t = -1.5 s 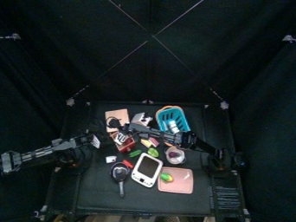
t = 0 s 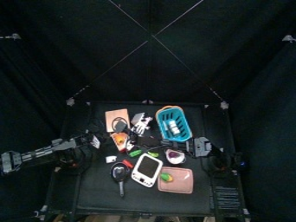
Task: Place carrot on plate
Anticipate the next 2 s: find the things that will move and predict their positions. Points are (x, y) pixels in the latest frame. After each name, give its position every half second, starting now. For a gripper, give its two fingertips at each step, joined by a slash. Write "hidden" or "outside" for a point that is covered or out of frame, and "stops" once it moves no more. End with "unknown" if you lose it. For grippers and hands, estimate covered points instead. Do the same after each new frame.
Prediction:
orange toy carrot: (118, 140) (130, 146) (153, 155) (170, 168) (178, 175)
robot's right gripper: (129, 139)/(133, 131) (140, 140)/(146, 133) (155, 154)/(161, 147) (170, 172)/(173, 165) (178, 176)/(180, 170)

